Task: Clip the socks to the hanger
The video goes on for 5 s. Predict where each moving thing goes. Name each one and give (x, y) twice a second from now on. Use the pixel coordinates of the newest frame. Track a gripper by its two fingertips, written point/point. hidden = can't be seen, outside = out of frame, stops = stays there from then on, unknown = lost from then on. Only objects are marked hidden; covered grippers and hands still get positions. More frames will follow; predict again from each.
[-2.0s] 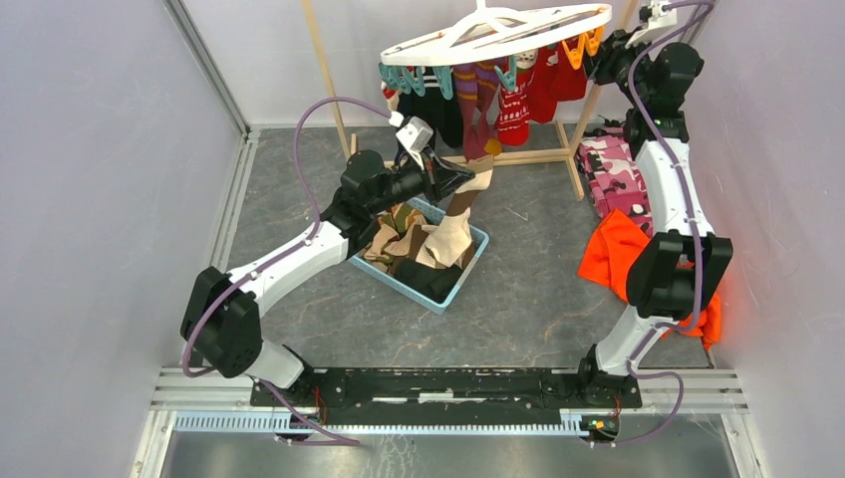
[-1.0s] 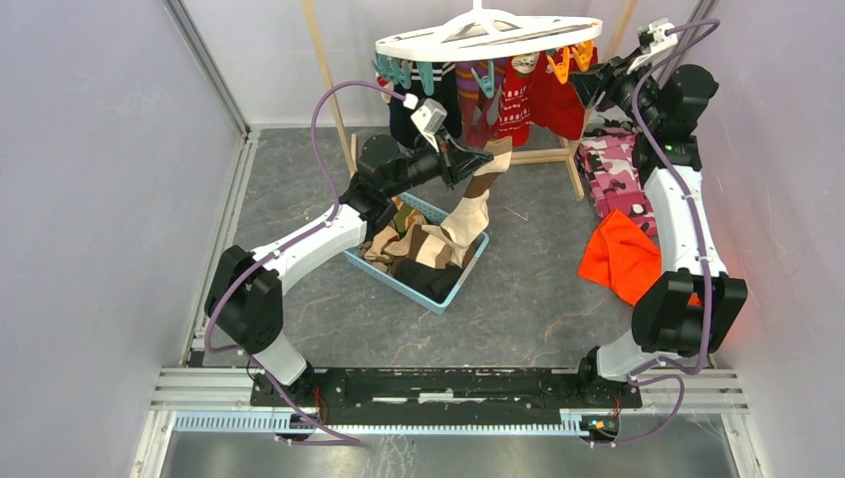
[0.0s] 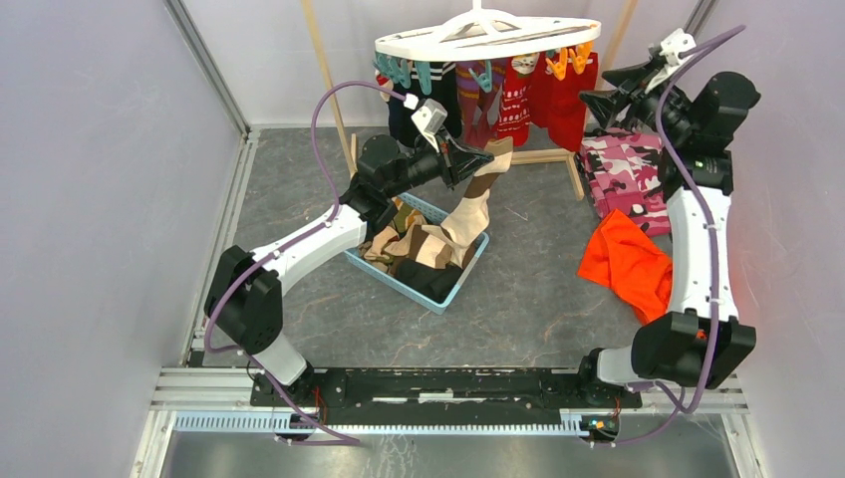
beige and brown striped sock: (475, 198) (477, 197) (479, 197) (481, 197) (482, 197) (491, 198) (498, 189) (505, 184) (505, 185) (504, 180) (515, 172)
robot's left gripper: (493, 154)/(493, 154) (493, 154)/(493, 154) (494, 155)/(494, 155) (495, 157)/(495, 157) (498, 158)/(498, 158) (508, 163)/(508, 163) (515, 144)/(515, 144) (511, 145)/(511, 145) (509, 142)/(509, 142) (507, 135)/(507, 135) (521, 129)/(521, 129)
robot's right gripper: (582, 92)/(604, 73) (580, 75)/(616, 45) (569, 61)/(607, 37) (555, 63)/(589, 43) (567, 49)/(582, 42) (561, 56)/(570, 53) (548, 74)/(556, 71) (546, 76)/(553, 74) stops

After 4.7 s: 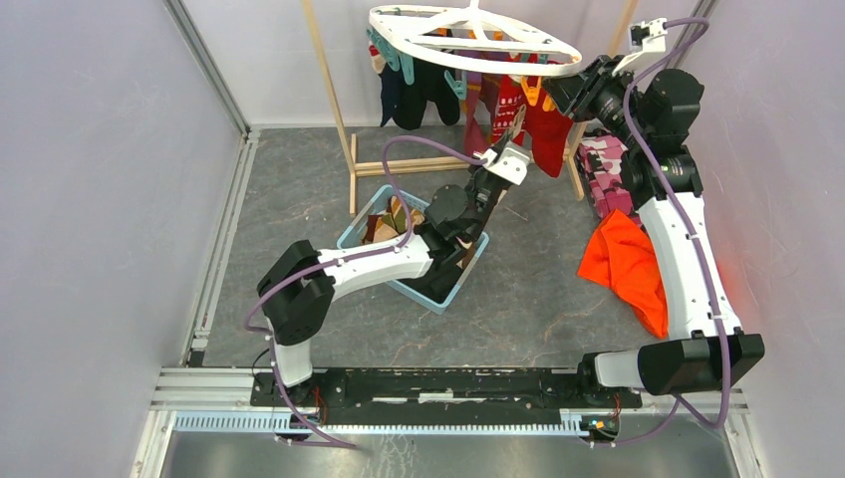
beige and brown striped sock: (504, 176) (525, 169) (531, 167) (536, 166) (542, 167) (540, 161) (542, 156) (534, 142) (540, 143) (547, 142) (549, 136)
robot's left gripper: (512, 130)/(512, 130) (530, 128)/(530, 128) (538, 122)/(538, 122) (543, 122)/(543, 122) (547, 124)/(547, 124) (548, 125)/(548, 125) (532, 133)/(559, 144) (497, 165)/(531, 194) (418, 184)/(450, 200) (407, 216)/(433, 224) (425, 230)/(444, 233)
robot's right gripper: (547, 79)/(554, 79) (547, 80)/(553, 80) (547, 81)/(553, 81) (548, 81)/(554, 82) (547, 82)/(553, 83) (542, 84)/(560, 86) (544, 93)/(574, 91) (562, 117)/(593, 106) (552, 134)/(585, 112) (553, 157)/(587, 128) (551, 184)/(583, 157)

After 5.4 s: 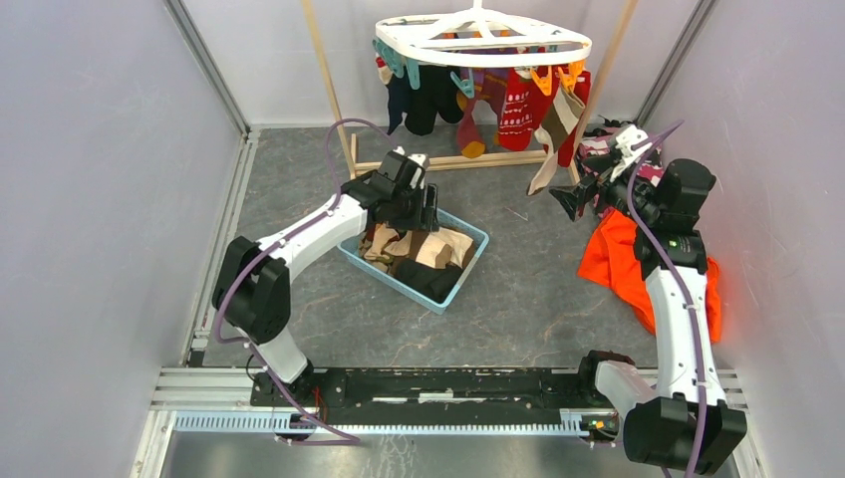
beige and brown striped sock: (440, 247) (440, 247) (443, 242) (453, 230) (479, 219) stops
robot's left gripper: (412, 226)/(435, 228) (419, 235)/(426, 236) (429, 226)/(429, 226) (448, 209)/(448, 209) (470, 192)/(470, 192) (474, 198)/(474, 198) (475, 200)/(475, 200) (480, 195)/(480, 195) stops
robot's right gripper: (552, 187)/(583, 161) (551, 187)/(581, 162) (549, 197)/(576, 166) (539, 235)/(550, 190) (506, 254)/(505, 215) (507, 233)/(509, 198) (511, 221)/(511, 195) (502, 235)/(497, 205) (499, 241)/(491, 216) (492, 237)/(487, 215) (488, 223)/(488, 222)

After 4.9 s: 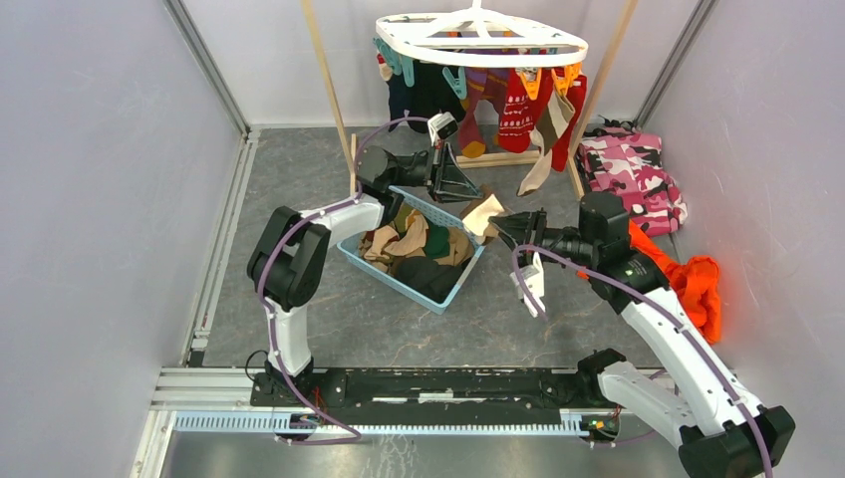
beige and brown striped sock: (483, 217) (483, 225) (481, 241) (478, 244) (476, 242) (470, 237) (474, 227) (484, 218) (494, 208) (503, 199) (513, 189)
robot's left gripper: (484, 194)/(484, 194) (460, 173)/(464, 167) (452, 188)/(463, 227) (484, 192)/(492, 225) (488, 207)/(488, 207) (472, 203)/(472, 203) (474, 194)/(474, 194) (476, 189)/(476, 189) (465, 174)/(468, 185) (450, 143)/(464, 165) (444, 119)/(469, 126)
robot's right gripper: (489, 222)/(488, 222) (488, 201)/(488, 201) (496, 197)/(496, 197) (496, 198)/(496, 198) (496, 209)/(498, 191) (503, 218)/(507, 180) (494, 200)/(500, 167) (490, 180)/(490, 178) (505, 174)/(505, 174) (528, 159)/(528, 159) (536, 151)/(536, 151)

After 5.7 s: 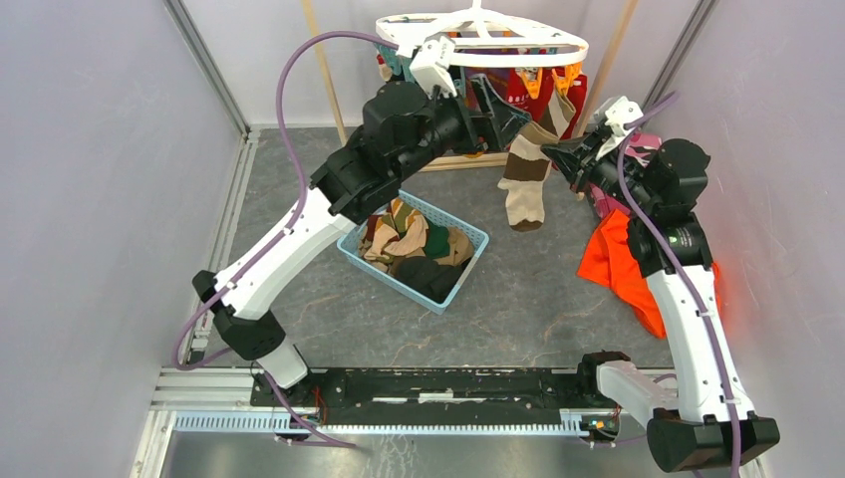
robot's left gripper: (491, 117)/(527, 115) (501, 112)/(537, 108) (513, 96)/(548, 93) (516, 91)/(549, 88) (518, 80)/(550, 77) (516, 79)/(551, 75) (501, 103)/(545, 98) (487, 84)/(524, 76) (484, 87)/(525, 77) (499, 88)/(536, 78) (501, 86)/(534, 78)

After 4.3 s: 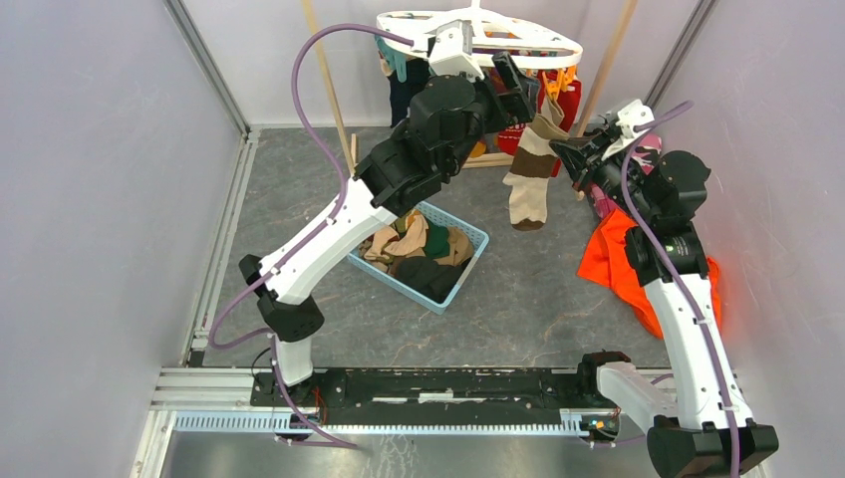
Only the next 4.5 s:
robot's left gripper: (494, 91)/(535, 81) (501, 89)/(535, 80) (502, 82)/(534, 74) (509, 77)/(530, 72) (513, 74)/(524, 71) (503, 88)/(530, 82) (482, 81)/(526, 69) (482, 91)/(520, 80) (497, 98)/(534, 89) (501, 91)/(539, 84)

